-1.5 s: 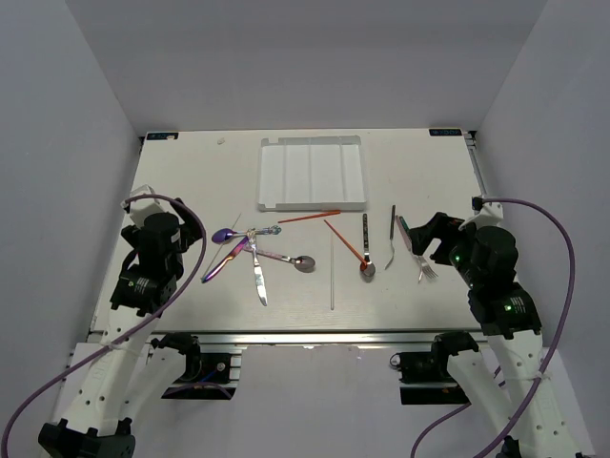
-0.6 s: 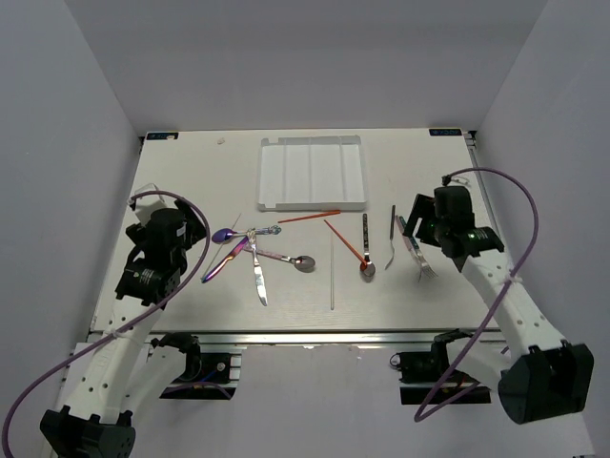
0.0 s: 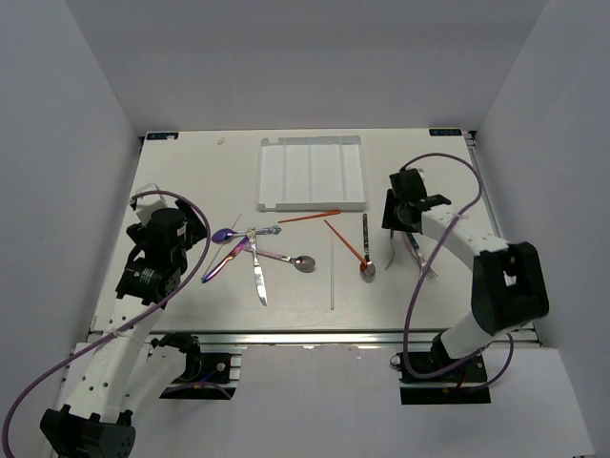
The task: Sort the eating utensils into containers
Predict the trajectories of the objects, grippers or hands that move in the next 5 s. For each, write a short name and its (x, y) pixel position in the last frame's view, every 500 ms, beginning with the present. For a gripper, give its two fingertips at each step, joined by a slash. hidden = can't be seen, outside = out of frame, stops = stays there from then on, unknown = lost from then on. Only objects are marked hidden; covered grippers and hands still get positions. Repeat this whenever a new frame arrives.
black-handled fork: (392, 238) (383, 208) (373, 179) (360, 154) (356, 158) (351, 162) (329, 161) (319, 177) stops
robot's left gripper: (162, 237)/(194, 220) (169, 237)/(200, 222) (171, 237)/(202, 223) (171, 236)/(202, 222) (172, 236)/(203, 222) (172, 236)/(204, 222) (173, 236)/(204, 222) (171, 235)/(203, 221) (174, 235)/(205, 221) stops
robot's right gripper: (389, 224)/(403, 226) (388, 232)/(393, 233) (387, 213)/(388, 213) (354, 149)/(355, 149) (354, 168)/(355, 168) (351, 159)/(351, 159) (325, 149)/(331, 151) (338, 159)/(364, 159) (404, 233)/(411, 233) (402, 240)/(408, 240) (400, 237)/(407, 237)

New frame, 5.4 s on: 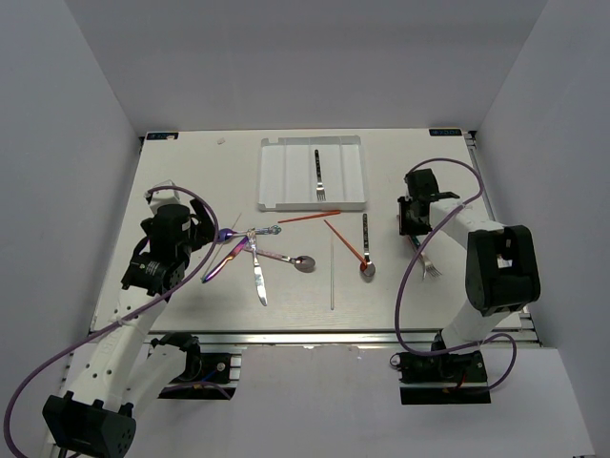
pink-handled fork: (414, 247) (413, 247) (392, 247) (341, 184) (319, 162) (330, 166) (334, 170) stops
green-handled fork: (420, 248) (420, 248) (421, 248) (421, 248) hidden (421, 248) (421, 248) (421, 247) (388, 212) (336, 156) (329, 167)
robot's right gripper: (404, 233)/(412, 233) (404, 237)/(410, 237) (392, 235)/(392, 235) (339, 164)/(339, 164) (317, 146)/(317, 146) (323, 144)/(334, 147) (366, 176)/(392, 177) (406, 232)/(426, 233) (409, 230)/(409, 230) (337, 137)/(338, 138) (324, 148)/(335, 151)

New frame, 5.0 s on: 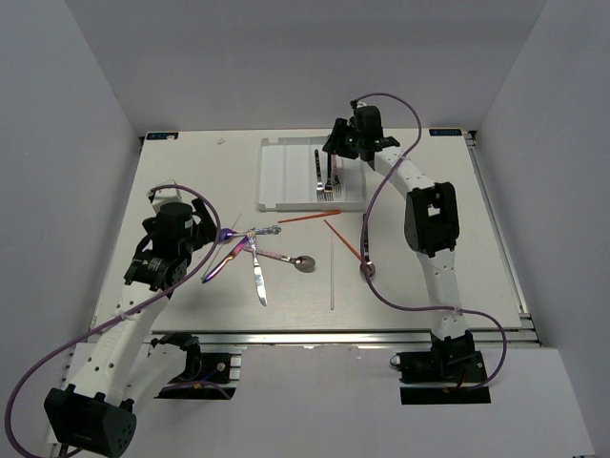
black-handled spoon: (367, 250) (367, 250) (367, 250) (371, 248) (393, 235) (330, 180) (301, 173) (296, 177) stops
robot's right gripper: (324, 148)/(335, 151) (352, 161)/(380, 164) (362, 231)/(375, 231) (371, 238)/(371, 238) (395, 223)/(397, 223) (330, 169)/(332, 169) (299, 163)/(301, 163) (283, 159)/(301, 160) (264, 261)/(269, 247) (274, 259)/(277, 249) (282, 253)/(282, 251)

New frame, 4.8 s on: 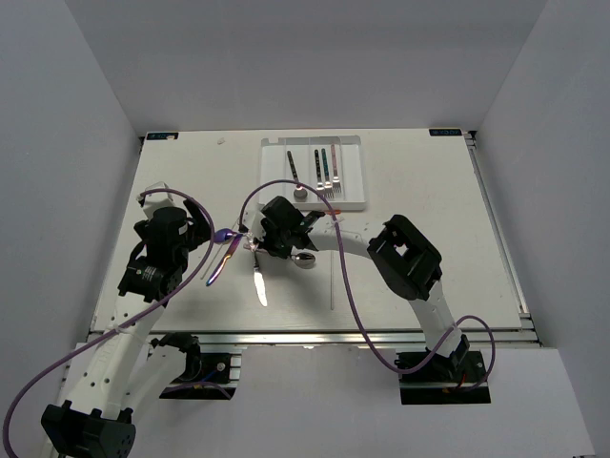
pink-handled spoon: (283, 255) (306, 252) (314, 202) (309, 159) (305, 165) (304, 170) stops
silver knife: (257, 268) (257, 268) (257, 268) (257, 268) (257, 268) (257, 268) (257, 268) (257, 268) (257, 268) (260, 267) (265, 238)
robot's right gripper: (272, 253)/(273, 250) (295, 255)/(296, 252) (299, 205)/(301, 204) (314, 150)/(317, 150) (302, 150)/(305, 150) (287, 149)/(311, 151) (243, 216)/(269, 207) (245, 246)/(262, 239) (248, 250)/(259, 246) (252, 249)/(255, 248) (262, 249)/(265, 248)

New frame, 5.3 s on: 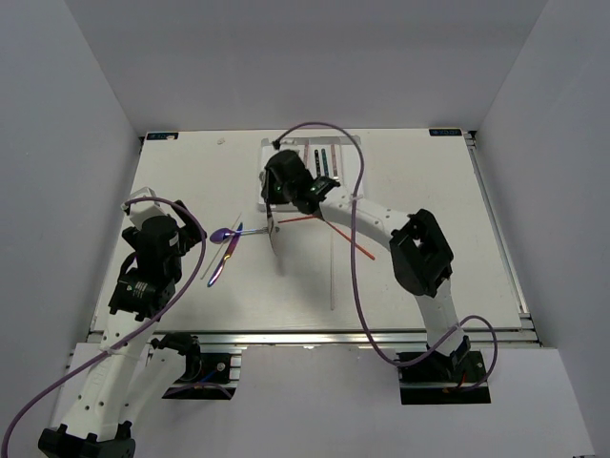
silver knife: (269, 212) (297, 197) (325, 182) (354, 166) (358, 172) stops
iridescent knife: (227, 256) (227, 256) (227, 256) (227, 256) (227, 256) (227, 256) (227, 256) (227, 256) (235, 258) (247, 260) (247, 260)
robot's left gripper: (161, 236)/(192, 219) (164, 236)/(195, 220) (166, 236)/(197, 221) (166, 236)/(197, 221) (184, 235)/(216, 224) (204, 257)/(233, 251) (213, 265)/(235, 262) (212, 264)/(233, 262) (227, 265)/(244, 265) (244, 270)/(260, 269) (245, 270)/(258, 266)
robot's right gripper: (264, 193)/(268, 192) (346, 113)/(349, 113) (350, 138)/(353, 137) (348, 143)/(360, 142) (348, 123)/(375, 121) (344, 223)/(367, 221) (341, 215)/(362, 211) stops

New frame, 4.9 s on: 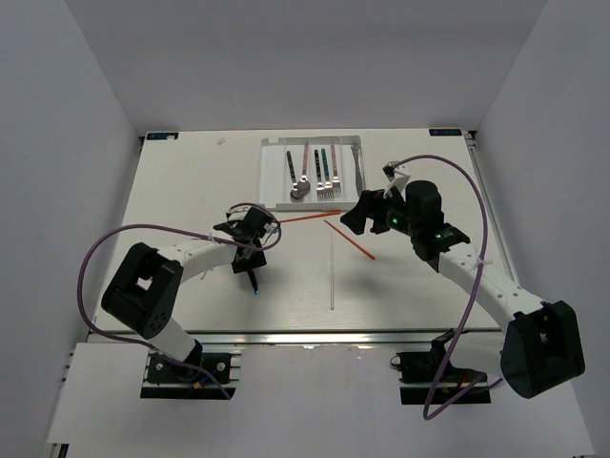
iridescent knife: (247, 260) (248, 260) (249, 259) (251, 259) (258, 274) stops
robot's left gripper: (245, 269)/(258, 265) (245, 276)/(258, 271) (249, 277)/(260, 274) (253, 277)/(257, 276) (256, 294)/(258, 294) (245, 295)/(259, 294) (247, 293)/(263, 293) (262, 291)/(267, 291) (261, 288)/(266, 288) (255, 290)/(260, 290) (259, 286)/(264, 286)
robot's right gripper: (342, 217)/(363, 212) (342, 217)/(364, 212) (343, 220)/(365, 214) (342, 221)/(364, 214) (332, 226)/(350, 221) (324, 233)/(342, 229) (324, 234)/(342, 230) (326, 233)/(343, 227) (325, 234)/(343, 228) (310, 249)/(327, 249) (283, 262)/(299, 265)

